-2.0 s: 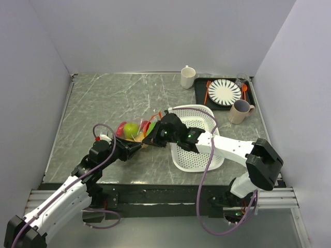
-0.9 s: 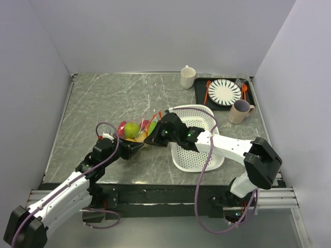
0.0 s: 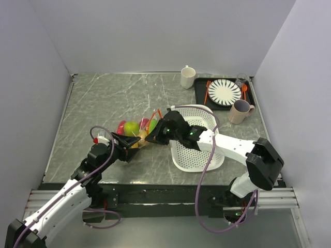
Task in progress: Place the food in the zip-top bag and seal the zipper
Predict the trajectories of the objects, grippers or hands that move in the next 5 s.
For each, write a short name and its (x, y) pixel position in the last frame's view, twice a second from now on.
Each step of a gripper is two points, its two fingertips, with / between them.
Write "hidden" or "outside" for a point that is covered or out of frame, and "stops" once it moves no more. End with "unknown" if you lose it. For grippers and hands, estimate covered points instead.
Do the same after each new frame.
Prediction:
clear zip-top bag of toy food with orange zipper: (139, 130) (138, 130) (138, 130) (138, 131) (138, 132) (136, 134) (134, 137) (133, 139) (134, 137) stops
robot's left gripper: (138, 148)/(139, 137) (143, 145)/(143, 136) (144, 139)/(144, 137) (143, 139)/(143, 139) (142, 140)/(142, 140) (141, 141)/(141, 141) (139, 144)/(139, 144) (137, 147)/(137, 147) (140, 148)/(141, 140) (142, 146)/(143, 137) (145, 151)/(147, 140)
robot's right gripper: (146, 139)/(147, 139) (145, 139)/(146, 139) (145, 139)/(146, 140) (146, 140)/(147, 140) (146, 138)/(147, 139) (148, 135)/(149, 136) (149, 136)/(149, 136) stops

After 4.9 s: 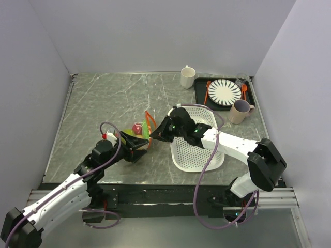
robot's left gripper: (146, 150)/(148, 140) (146, 149)/(148, 139) (148, 145)/(149, 139) (147, 144)/(148, 140) (146, 143)/(146, 140) (146, 142)/(146, 142) (143, 144)/(143, 144) (141, 145)/(141, 145) (138, 148)/(138, 148) (134, 149)/(134, 149) (132, 152)/(132, 152)
robot's right gripper: (151, 136)/(151, 136) (150, 136)/(151, 136) (150, 136)/(151, 136) (149, 139)/(150, 139) (149, 140)/(150, 141) (149, 141)/(150, 141) (147, 139)/(147, 139) (148, 137)/(148, 137) (148, 134)/(149, 134) (150, 126)/(151, 127) (156, 120)/(157, 121)

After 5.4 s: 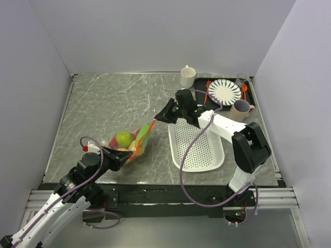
clear zip-top bag of toy food with orange zipper: (132, 142) (140, 138) (145, 136) stops
white perforated basket: (196, 138) (196, 138) (196, 138) (196, 138) (196, 138) (196, 138) (196, 138) (196, 138) (196, 138) (191, 139) (189, 139)
robot's left gripper: (131, 152)/(131, 152) (131, 151)/(131, 151) (128, 148)/(131, 136) (130, 140)/(142, 129) (120, 122)/(135, 113) (113, 118)/(129, 110) (110, 114)/(127, 106) (119, 116)/(135, 110) (122, 128)/(137, 121) (117, 130)/(132, 121) (112, 124)/(126, 115)
robot's right gripper: (156, 117)/(157, 118) (156, 118)/(156, 118) (160, 105)/(169, 110) (174, 108)/(187, 114) (195, 123)/(210, 129) (209, 124)/(224, 131) (213, 125)/(228, 132) (196, 131)/(211, 135) (178, 134)/(193, 136) (167, 136)/(182, 136) (178, 122)/(195, 123)

